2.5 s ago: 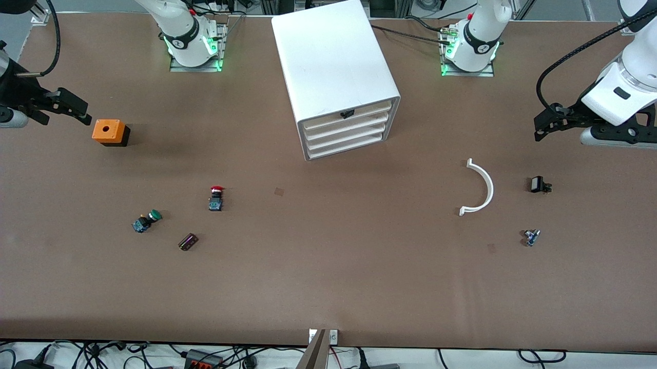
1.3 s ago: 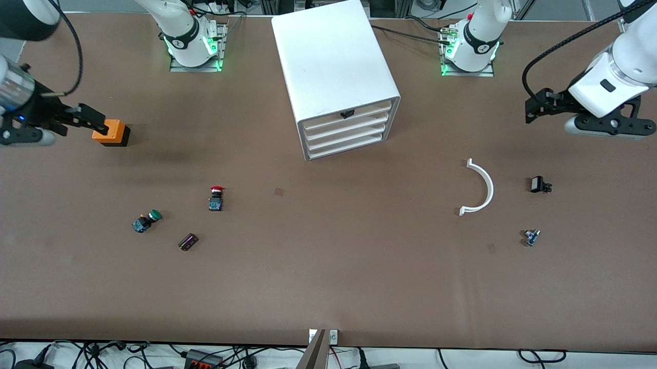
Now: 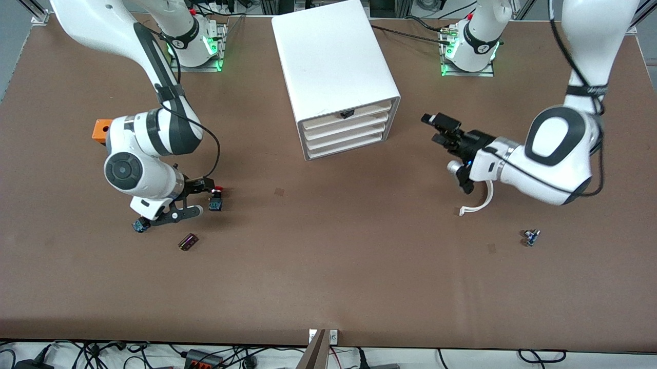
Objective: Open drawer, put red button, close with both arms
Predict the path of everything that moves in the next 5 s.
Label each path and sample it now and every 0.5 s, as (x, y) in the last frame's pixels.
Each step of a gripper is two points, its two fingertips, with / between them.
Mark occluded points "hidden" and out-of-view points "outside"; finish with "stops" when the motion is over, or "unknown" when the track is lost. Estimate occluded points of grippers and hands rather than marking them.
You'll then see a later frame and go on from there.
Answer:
red push button: (216, 199) (216, 199) (216, 199) (216, 199) (213, 201) (209, 208) (226, 203) (280, 177) (334, 151) (354, 144) (367, 138)
white drawer: (339, 98) (339, 98) (339, 98) (339, 98) (340, 102) (345, 119) (351, 137) (352, 142) (354, 147) stops
robot's left gripper: (422, 119)/(431, 137) (397, 140)/(398, 158) (381, 127)/(380, 142) (366, 120)/(366, 127) (365, 121)/(365, 124) (370, 139)/(370, 141) (381, 161)/(381, 164) (387, 168)/(388, 176) (406, 169)/(411, 178) (439, 174)/(459, 179) (476, 185)/(505, 191)
robot's right gripper: (179, 196)/(208, 190) (196, 204)/(223, 198) (202, 203)/(228, 198) (203, 203)/(225, 199) (207, 204)/(218, 202) (197, 209)/(209, 207) (215, 216)/(228, 213) (271, 199)/(284, 193) (319, 177)/(331, 169) (336, 168)/(347, 161) (346, 160)/(357, 154)

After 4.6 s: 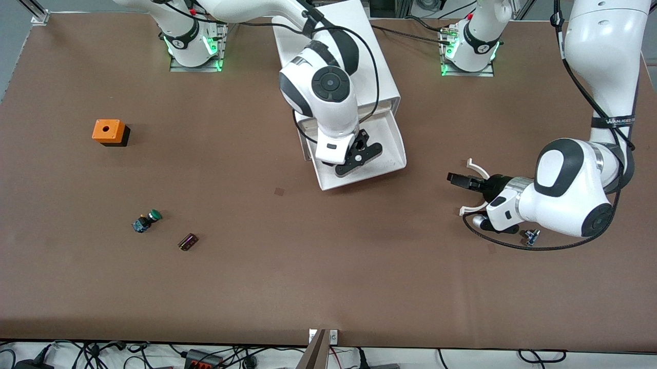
red push button: (359, 141) (367, 138) (362, 144) (355, 152) (355, 152) (355, 152) (355, 152) (355, 152) (350, 135) (346, 123) hidden
white drawer: (354, 148) (354, 148) (354, 148) (354, 148) (354, 148) (354, 148) (354, 148) (354, 148) (348, 129) (342, 110) (339, 98)
robot's left gripper: (449, 176)/(473, 181) (478, 188)/(508, 194) (478, 194)/(507, 200) (476, 194)/(505, 200) (471, 199)/(501, 202) (434, 213)/(464, 210) (380, 209)/(410, 202) (360, 194)/(387, 186) (349, 166)/(376, 159) (344, 144)/(372, 138) (343, 136)/(371, 130)
robot's right gripper: (340, 164)/(351, 157) (347, 160)/(358, 154) (342, 162)/(365, 152) (301, 179)/(335, 171) (200, 209)/(236, 209) (126, 203)/(164, 204) (69, 202)/(108, 201) (35, 170)/(75, 172) (39, 145)/(80, 146) (50, 127)/(89, 128) (52, 126)/(91, 126)

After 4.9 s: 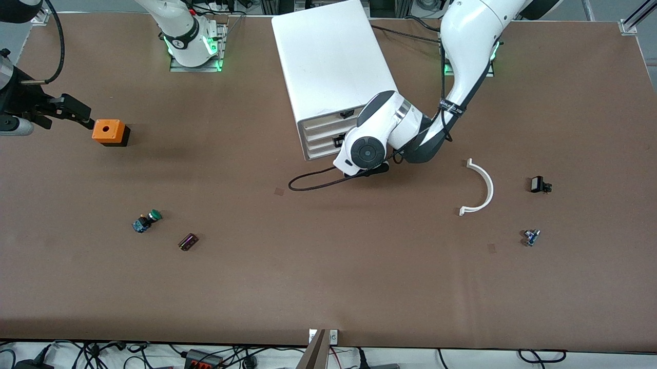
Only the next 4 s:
robot's left gripper: (343, 137)/(371, 131) (347, 140)/(375, 134) (394, 169)/(425, 163) (462, 181)/(497, 181) (516, 153)/(557, 159) (540, 139)/(581, 147) (549, 130)/(590, 138) stops

